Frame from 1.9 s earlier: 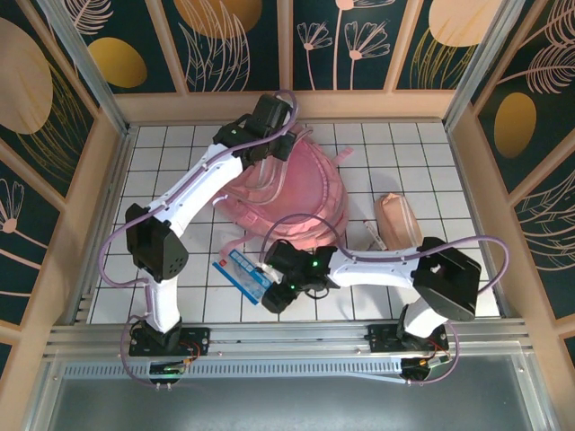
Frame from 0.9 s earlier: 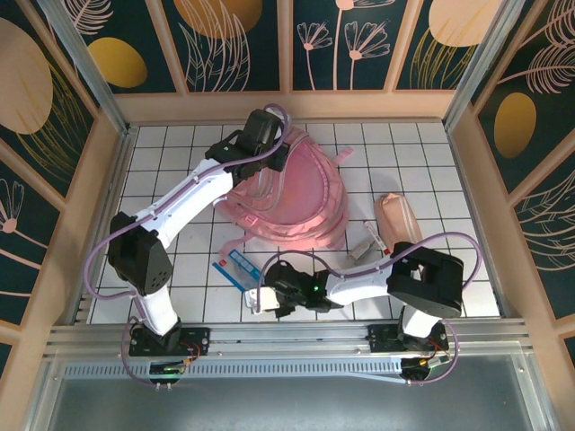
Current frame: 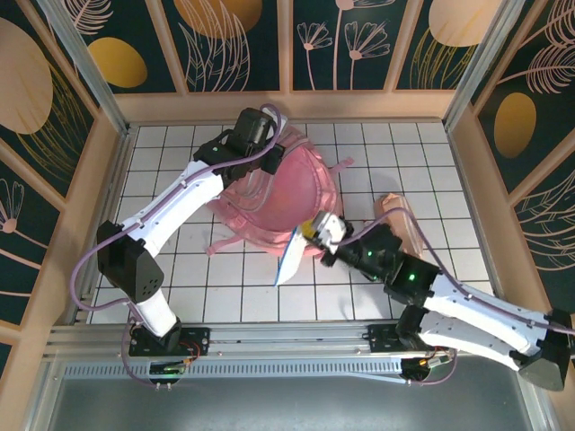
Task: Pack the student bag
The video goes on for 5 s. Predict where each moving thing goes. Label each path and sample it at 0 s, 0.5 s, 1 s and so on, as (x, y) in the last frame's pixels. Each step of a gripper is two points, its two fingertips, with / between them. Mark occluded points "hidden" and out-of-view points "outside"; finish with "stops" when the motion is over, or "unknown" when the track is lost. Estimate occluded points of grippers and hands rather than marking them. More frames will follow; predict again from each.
blue and white stationery packet: (291, 255) (301, 198) (289, 208) (287, 220) (284, 203) (298, 187) (302, 186) (297, 203) (297, 203) (297, 203) (293, 194)
robot's left gripper: (272, 148)/(273, 148) (276, 150)/(276, 151) (278, 149)/(278, 149) (280, 148)/(280, 148) (280, 146)/(280, 146) (280, 146)/(280, 146) (285, 144)/(285, 144) (285, 144)/(285, 144) (286, 144)/(286, 144) stops
robot's right gripper: (302, 227)/(302, 227) (323, 183)/(323, 183) (311, 203)/(311, 203) (290, 238)/(290, 237) (295, 203)/(296, 202) (318, 152)/(318, 152) (299, 198)/(299, 198) (280, 236)/(286, 223) (304, 210)/(318, 211) (301, 204)/(310, 209) (299, 189)/(299, 189)

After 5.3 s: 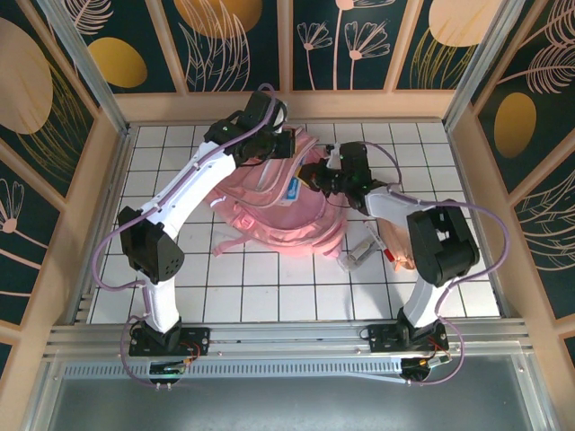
robot's right gripper: (296, 175)/(296, 175) (282, 172)/(282, 172) (271, 182)/(274, 188) (304, 174)/(310, 182) (395, 176)/(408, 186) (391, 214)/(402, 222) (383, 221)/(393, 226) (396, 228)/(399, 230) (405, 228)/(408, 230) (393, 218)/(409, 227) (388, 225)/(405, 234)

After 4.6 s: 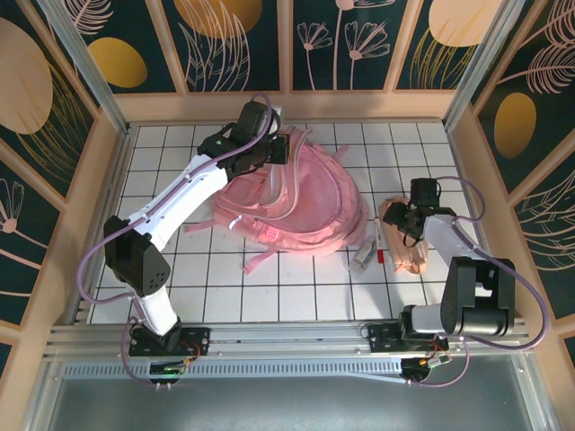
pink backpack: (289, 192) (289, 192) (289, 192) (272, 190) (254, 187) (251, 188) (251, 190) (250, 191) (249, 190) (250, 193) (254, 194)
peach pencil case: (403, 235) (409, 237) (418, 239) (433, 221) (396, 190) (349, 186) (296, 189) (265, 190) (257, 186) (270, 188) (273, 187)
robot's left gripper: (283, 146)/(283, 146) (283, 146)/(283, 146) (283, 146)/(283, 146) (267, 145)/(267, 145) (244, 144)/(244, 144) (252, 148)/(252, 148) (252, 146)/(253, 146) (253, 143)/(254, 143) (254, 143)/(254, 143) (257, 152)/(257, 152) (259, 162)/(260, 162)
robot's right gripper: (391, 218)/(409, 227) (388, 227)/(405, 235) (410, 231)/(410, 231) (436, 212)/(436, 212) (410, 179)/(411, 179) (330, 173)/(330, 173) (275, 179)/(276, 179) (246, 174)/(246, 175) (241, 171)/(242, 180) (287, 168)/(290, 182) (344, 184)/(358, 196)

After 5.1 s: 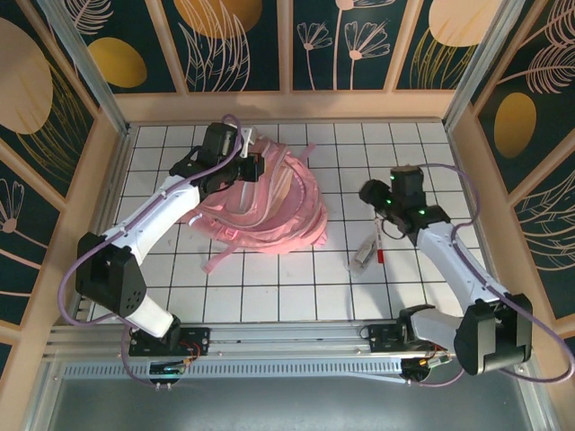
pink backpack: (254, 194) (254, 194) (254, 194) (254, 194) (254, 194) (254, 194) (257, 194) (258, 193) (258, 193) (257, 198) (253, 206)
white marker with red cap: (379, 240) (379, 240) (381, 238) (375, 231) (365, 227) stops
robot's left gripper: (261, 163)/(261, 163) (264, 166)/(264, 166) (264, 166)/(264, 166) (264, 168)/(265, 168) (265, 169)/(265, 169) (264, 170)/(265, 170) (246, 173)/(263, 173) (187, 216)/(211, 202) (206, 204)/(210, 202) (210, 223)/(210, 223) (209, 231)/(209, 231)
robot's right gripper: (365, 191)/(382, 203) (377, 221)/(395, 230) (376, 233)/(381, 236) (373, 227)/(375, 228) (362, 222)/(365, 224) (362, 221)/(371, 227) (354, 181)/(369, 186) (278, 221)/(292, 213) (276, 211)/(290, 208) (277, 183)/(291, 181) (252, 215)/(268, 214)

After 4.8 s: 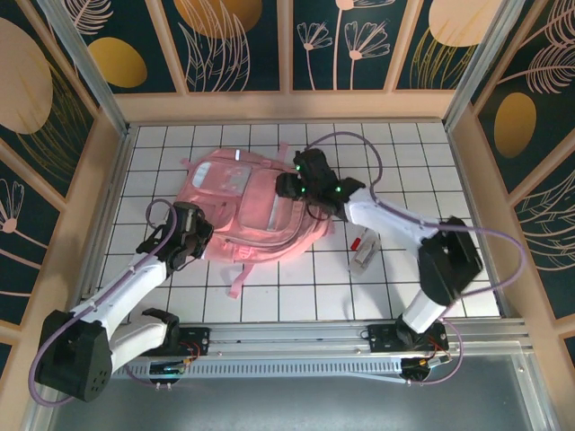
pink backpack: (253, 206) (253, 206) (259, 205) (263, 204) (263, 204) (263, 204) (263, 204) (263, 199) (262, 192) stops
robot's left gripper: (208, 229)/(208, 229) (211, 231)/(211, 231) (218, 229)/(218, 229) (220, 228)/(220, 228) (219, 227)/(219, 226) (218, 226)/(218, 226) (218, 226)/(218, 225) (207, 222)/(207, 222) (212, 195)/(212, 195) (193, 186)/(204, 177) (215, 230)/(225, 219)
robot's right gripper: (281, 184)/(297, 186) (237, 241)/(252, 241) (232, 240)/(242, 241) (236, 237)/(248, 240) (237, 237)/(246, 238) (243, 236)/(247, 237) (246, 237)/(247, 237) (266, 242)/(266, 242) (289, 236)/(289, 236) (272, 247)/(272, 246) (259, 243)/(269, 237)

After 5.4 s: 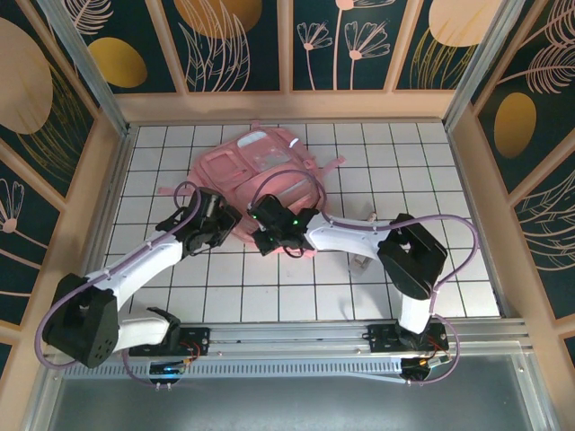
pink backpack: (261, 189) (261, 189) (260, 190) (251, 195) (239, 201) (233, 205) stops
robot's left gripper: (227, 229)/(236, 217) (231, 224)/(238, 213) (234, 215)/(234, 215) (214, 211)/(214, 211) (196, 220)/(205, 211) (216, 245)/(225, 231) (212, 242)/(218, 226) (213, 239)/(220, 223) (219, 241)/(226, 225) (221, 236)/(221, 236) (204, 228)/(204, 228)
robot's right gripper: (262, 239)/(263, 238) (257, 236)/(258, 236) (260, 235)/(261, 235) (289, 218)/(289, 218) (273, 221)/(273, 221) (258, 231)/(258, 231) (252, 236)/(252, 236) (249, 242)/(249, 242) (248, 245)/(249, 245) (249, 245)/(249, 245) (273, 224)/(273, 224)

